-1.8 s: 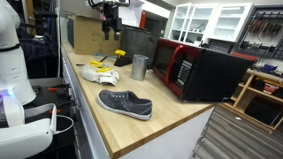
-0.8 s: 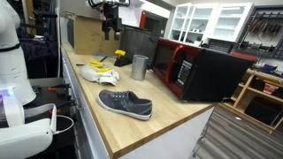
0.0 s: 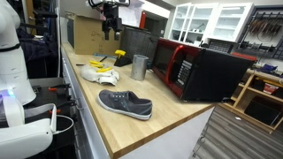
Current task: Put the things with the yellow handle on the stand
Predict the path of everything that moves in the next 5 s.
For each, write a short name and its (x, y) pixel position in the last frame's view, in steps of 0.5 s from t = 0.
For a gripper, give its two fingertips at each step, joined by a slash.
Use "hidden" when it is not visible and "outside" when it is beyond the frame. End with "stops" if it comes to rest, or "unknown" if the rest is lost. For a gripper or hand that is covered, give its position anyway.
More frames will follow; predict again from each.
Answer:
yellow T-handle hex key: (92, 65) (92, 65) (92, 65) (92, 65) (92, 65) (92, 65) (92, 65) (92, 65) (92, 65) (92, 63) (92, 59)
gripper: (117, 40)/(108, 40) (117, 40)/(108, 40) (112, 43)/(102, 42) (107, 52)/(97, 50) (105, 57)/(95, 54) (104, 61)/(94, 59) (104, 62)/(94, 59) (100, 67)/(90, 64) (98, 69)/(93, 68) (97, 68)/(95, 67) (99, 61)/(96, 61)

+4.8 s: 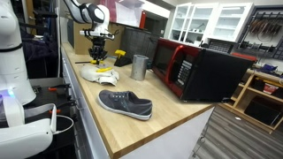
yellow T-handle hex key: (91, 62) (95, 55) (101, 52) (107, 46) (114, 42) (121, 38) (127, 34) (130, 29) (129, 29) (129, 32) (128, 34)
gripper: (98, 65)/(95, 64) (101, 56)/(98, 56) (108, 52)/(105, 52) (118, 43)/(116, 44) (119, 42)/(117, 42) (126, 40)/(123, 41) (134, 28)/(132, 30) (135, 21)/(134, 24) (135, 22)/(134, 24) (134, 25)/(133, 27) (131, 26)/(130, 28)

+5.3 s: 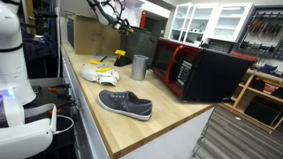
yellow T-handle hex key: (127, 35) (127, 41) (126, 43) (126, 44) (127, 42) (127, 43) (127, 43) stops
gripper: (131, 30)/(130, 33) (130, 36)/(129, 38) (130, 38)/(129, 40) (130, 39)/(129, 41) (131, 37)/(130, 39) (131, 37)/(130, 39) (131, 38)/(130, 40) (130, 39)/(129, 41) stops

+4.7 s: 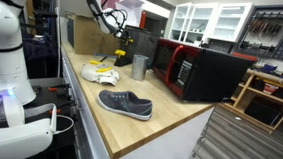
yellow T-handle hex key: (126, 45) (126, 45) (126, 45) (126, 45) (126, 45) (126, 45) (126, 43) (125, 41) (125, 40) (125, 43) (125, 45)
gripper: (130, 40)/(129, 42) (130, 40)/(129, 42) (130, 40)/(129, 42) (130, 40)/(129, 42) (130, 40)/(129, 42) (130, 40)/(129, 42) (130, 38)/(129, 40) (127, 36)/(126, 39) (128, 32)/(128, 35) (128, 37)/(127, 39) (128, 40)/(127, 42)

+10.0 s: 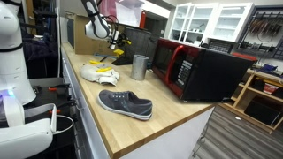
gripper: (129, 41)/(128, 43) (129, 39)/(127, 46) (127, 39)/(123, 48) (128, 38)/(123, 46) (128, 38)/(121, 45) (128, 40)/(121, 45) (128, 41)/(121, 46) (129, 41)/(122, 46) (128, 39)/(121, 44) (127, 37)/(120, 43) (123, 37)/(115, 41)

